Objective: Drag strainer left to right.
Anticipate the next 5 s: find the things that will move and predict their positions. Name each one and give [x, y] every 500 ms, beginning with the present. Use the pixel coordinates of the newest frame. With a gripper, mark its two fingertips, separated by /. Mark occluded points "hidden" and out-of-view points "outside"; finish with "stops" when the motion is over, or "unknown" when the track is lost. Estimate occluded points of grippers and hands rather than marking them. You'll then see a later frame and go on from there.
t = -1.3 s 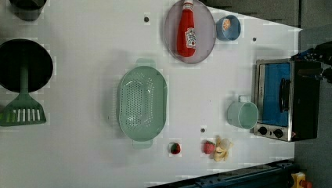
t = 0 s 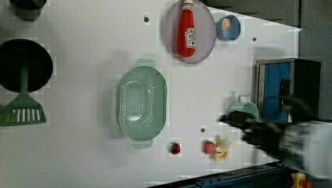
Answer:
green oval strainer: [143, 103] [143, 103] [142, 103] [142, 103] [143, 103] [148, 104] [164, 104] [180, 102] [194, 102] [208, 101] [217, 102]
black robot gripper: [218, 120]/[242, 139] [170, 117]/[186, 141] [140, 113]/[150, 139] [140, 105]/[145, 130] [145, 99]/[148, 124] [154, 96]/[156, 120] [170, 96]/[172, 119] [184, 94]/[186, 117] [198, 93]/[200, 115] [211, 93]/[213, 113] [219, 92]/[221, 112]

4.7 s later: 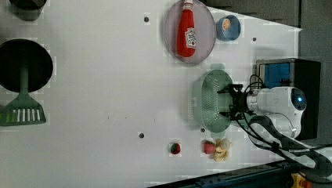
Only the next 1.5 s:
black robot gripper: [217, 92]/[219, 113] [221, 92]/[224, 112] [250, 94]/[259, 116] [298, 101]/[311, 125]

